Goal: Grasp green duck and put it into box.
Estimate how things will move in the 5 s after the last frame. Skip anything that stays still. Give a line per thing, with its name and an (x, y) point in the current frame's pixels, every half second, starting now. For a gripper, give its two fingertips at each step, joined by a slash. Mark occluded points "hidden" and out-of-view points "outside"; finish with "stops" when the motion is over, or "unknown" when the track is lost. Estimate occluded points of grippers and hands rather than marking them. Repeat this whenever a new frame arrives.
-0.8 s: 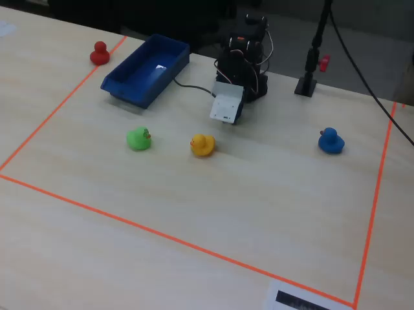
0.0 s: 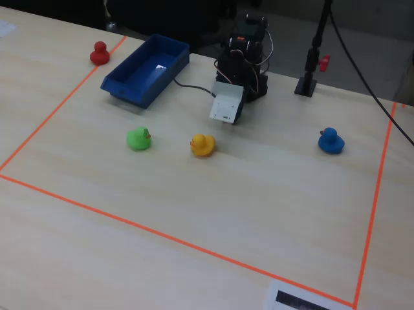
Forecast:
green rubber duck: (138, 139) (138, 139) (138, 139) (138, 139) (138, 139) (138, 139) (138, 139) (138, 139) (138, 139) (139, 137) (126, 112)
black robot gripper: (223, 123)/(234, 124) (223, 123)/(234, 124) (223, 123)/(234, 124) (220, 123)/(229, 124) (192, 116)/(201, 119) (166, 120)/(178, 127) (143, 126)/(158, 139) (134, 130)/(151, 145) (135, 132)/(151, 147) (134, 132)/(142, 140) (120, 107)/(126, 113)

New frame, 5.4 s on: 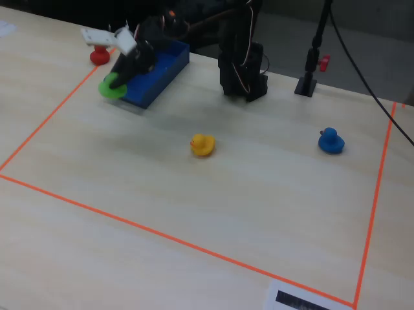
green rubber duck: (113, 87) (135, 61) (139, 63) (138, 71) (146, 79) (146, 82) stops
black robot gripper: (107, 82)/(111, 88) (130, 57)/(131, 62) (134, 60)/(135, 65) (130, 63)/(131, 69) (130, 63)/(134, 72) (172, 87)/(177, 93) (225, 118)/(232, 119) (224, 120)/(230, 121) stops

